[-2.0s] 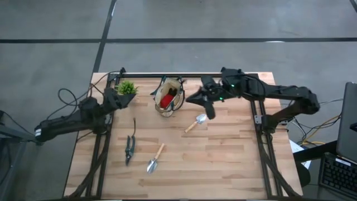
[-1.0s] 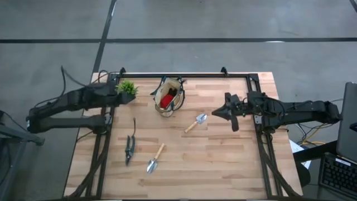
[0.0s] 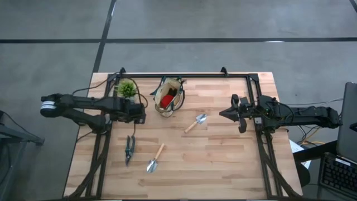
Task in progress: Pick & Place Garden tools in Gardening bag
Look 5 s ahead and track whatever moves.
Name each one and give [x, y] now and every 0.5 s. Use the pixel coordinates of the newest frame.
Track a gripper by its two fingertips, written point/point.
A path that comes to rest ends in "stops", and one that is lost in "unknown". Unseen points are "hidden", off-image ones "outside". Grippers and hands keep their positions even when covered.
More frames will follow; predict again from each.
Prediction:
dark green pruning shears: [130, 150] [130, 150] [130, 150] [130, 150] [130, 150] [137, 143] [147, 135] [151, 130] [152, 121] [152, 114] [153, 110]
robot's left gripper: [131, 119]/[139, 120] [131, 122]/[139, 121] [132, 119]/[139, 120] [136, 120]/[139, 120] [145, 120]/[145, 120] [152, 120]/[152, 120] [157, 120]/[157, 120] [158, 116]/[158, 116] [153, 104]/[153, 104] [151, 95]/[151, 95] [150, 88]/[150, 88]

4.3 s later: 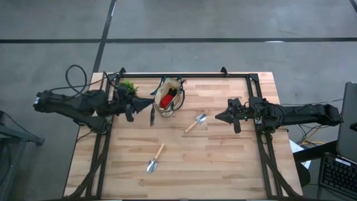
dark green pruning shears: [152, 116] [153, 111] [153, 107] [153, 103] [156, 101] [158, 99] [159, 101] [159, 103] [159, 106] stops
robot's left gripper: [152, 99]/[152, 99] [149, 91]/[149, 91] [153, 89]/[153, 89] [151, 83]/[151, 83] [153, 78]/[153, 78] [159, 78]/[159, 78] [161, 75]/[161, 75] [162, 83]/[162, 83] [161, 95]/[161, 95] [154, 100]/[154, 100] [150, 92]/[150, 92]

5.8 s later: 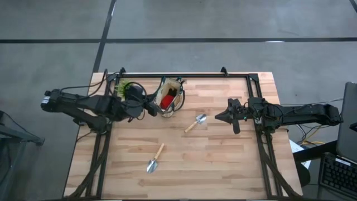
robot's left gripper: [155, 95]/[155, 95] [158, 95]/[158, 95] [158, 96]/[158, 96] [157, 93]/[157, 93] [156, 90]/[157, 91] [154, 88]/[160, 91] [167, 91]/[170, 96] [184, 114]/[187, 120] [194, 123]/[197, 127] [193, 121]/[197, 126] [190, 123]/[193, 128]

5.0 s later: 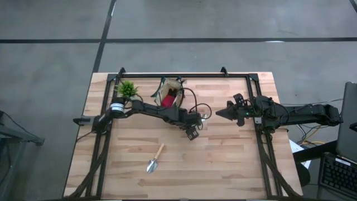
small wooden-handled trowel: [196, 123] [197, 123] [200, 110] [199, 95] [198, 91] [199, 92] [198, 92] [197, 92] [191, 89] [184, 89] [180, 91]
robot's left gripper: [190, 123]/[193, 128] [191, 126]/[192, 127] [195, 118]/[197, 119] [191, 96]/[193, 97] [192, 97]/[194, 99] [191, 97]/[193, 99] [191, 97]/[193, 99] [180, 87]/[184, 92] [163, 75]/[169, 80] [162, 77]/[167, 81] [161, 77]/[166, 82]
robot's right gripper: [215, 113]/[215, 113] [216, 112]/[216, 112] [219, 107]/[219, 107] [218, 97]/[218, 97] [210, 85]/[210, 84] [205, 86]/[205, 85] [205, 84]/[205, 84] [205, 81]/[205, 81] [194, 87]/[194, 87] [184, 87]/[184, 87] [179, 87]/[179, 87]

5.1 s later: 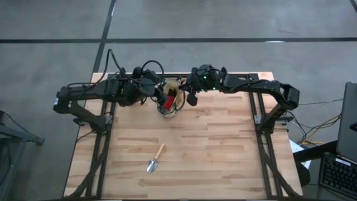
small wooden-handled trowel: [180, 92] [178, 98] [178, 100] stops
wide wooden-handled trowel: [156, 159] [156, 159] [156, 159] [156, 159] [156, 159] [156, 159] [157, 156] [166, 146] [164, 126] [159, 103] [153, 81]
robot's left gripper: [160, 77]/[165, 82] [161, 79]/[166, 84] [162, 87]/[166, 91] [156, 133]/[159, 137] [158, 149]/[162, 151] [159, 152]/[163, 155] [161, 154]/[162, 155] [170, 142]/[172, 142] [167, 114]/[169, 114] [159, 94]/[159, 94] [146, 74]/[146, 74]
robot's right gripper: [179, 88]/[179, 88] [178, 92]/[178, 92] [179, 95]/[180, 90] [189, 97]/[191, 89] [192, 96]/[193, 89] [193, 98]/[195, 91] [193, 98]/[195, 91] [193, 99]/[195, 92] [193, 97]/[193, 90] [188, 104]/[186, 93] [183, 102]/[182, 91]

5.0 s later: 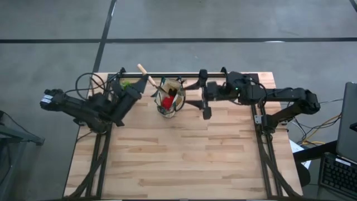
wide wooden-handled trowel: [153, 81] [156, 78] [158, 79] [161, 79] [161, 78] [164, 78] [174, 85] [188, 96] [183, 116] [172, 128] [163, 138]
robot's left gripper: [146, 74]/[146, 74] [147, 70]/[147, 70] [149, 70]/[149, 70] [153, 71]/[153, 71] [153, 71]/[153, 70] [154, 72]/[154, 72] [164, 83]/[166, 84] [170, 96]/[172, 97] [169, 96]/[172, 98] [172, 104]/[174, 106] [157, 136]/[160, 136]
robot's right gripper: [183, 102]/[182, 91] [174, 101]/[173, 91] [171, 97]/[172, 88] [171, 94]/[172, 85] [171, 91]/[171, 90] [175, 86]/[175, 86] [182, 89]/[182, 89] [193, 90]/[193, 90] [190, 93]/[190, 93] [195, 101]/[195, 101] [199, 103]/[199, 103]

